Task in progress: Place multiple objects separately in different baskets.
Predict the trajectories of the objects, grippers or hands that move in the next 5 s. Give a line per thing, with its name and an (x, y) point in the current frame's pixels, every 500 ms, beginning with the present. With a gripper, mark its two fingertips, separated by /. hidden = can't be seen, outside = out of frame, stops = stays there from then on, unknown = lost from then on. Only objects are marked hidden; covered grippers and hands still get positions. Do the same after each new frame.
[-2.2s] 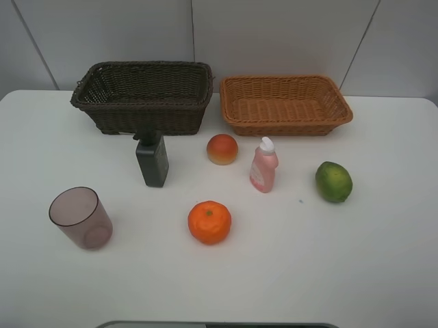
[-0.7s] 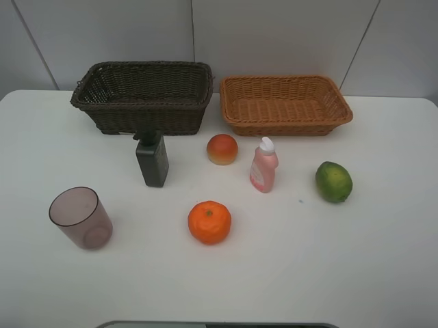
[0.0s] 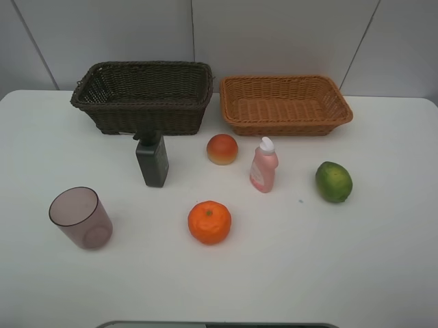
left gripper: outside outside outside outside outside (15, 107)/(76, 114) (93, 104)/(146, 107) (114, 126)/(164, 128) (123, 140)/(172, 142) (127, 146)/(174, 145) (128, 149)/(174, 147)

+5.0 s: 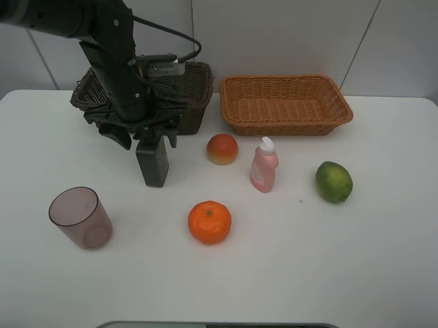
dark green bottle: (152, 159) (152, 159) (152, 159) (151, 157) (148, 155) (140, 129) (109, 80) (98, 61) (104, 65) (118, 80) (124, 83)
left gripper: (128, 149)/(174, 147) (132, 151)/(169, 150) (136, 153)/(165, 152) (137, 153)/(161, 152) (134, 149)/(159, 149) (122, 124)/(150, 123) (90, 74)/(120, 74) (81, 56)/(108, 56) (90, 63)/(113, 62) (105, 82)/(128, 80) (108, 84)/(133, 83)

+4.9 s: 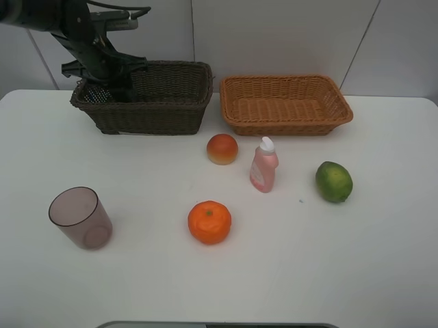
left gripper: (109, 85)/(131, 84) (99, 80)/(138, 76) (74, 73)/(120, 76) (43, 83)/(96, 92) (6, 136)/(58, 151) (38, 198)/(67, 203) (58, 205)/(81, 212) (71, 206)/(90, 211) (77, 206)/(94, 211) stops

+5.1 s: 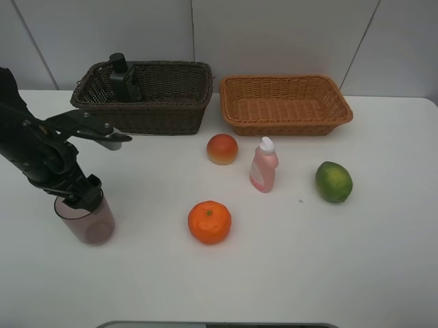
translucent mauve cup: (85, 213) (85, 213) (87, 208) (87, 202) (86, 192) (85, 174) (90, 117) (99, 59) (127, 56) (156, 74) (159, 86)
left gripper: (77, 207)/(94, 211) (78, 209)/(94, 213) (83, 207)/(96, 208) (85, 202)/(97, 204) (85, 192)/(97, 193) (83, 174)/(95, 175) (80, 116)/(92, 117) (82, 58)/(95, 60) (115, 56)/(126, 57) (151, 75)/(163, 75) (154, 86)/(169, 85)

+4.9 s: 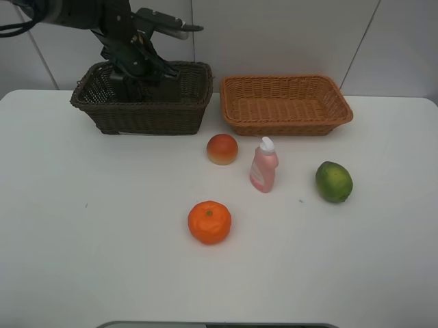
left gripper: (157, 85)/(168, 83) (145, 89)/(173, 90) (135, 77)/(172, 78) (127, 39)/(170, 53) (132, 69)/(175, 82) (137, 96)/(180, 108) outside outside outside outside outside

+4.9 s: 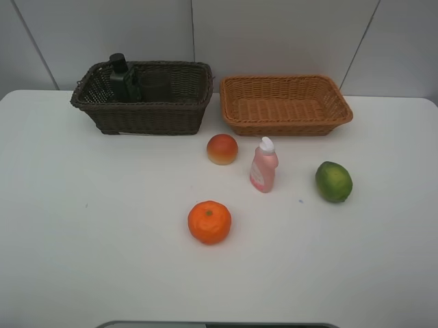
right gripper: outside outside outside outside outside outside outside (398, 152)/(422, 141) (326, 161)/(376, 150) (307, 170)/(355, 164) (304, 189)/(351, 183)

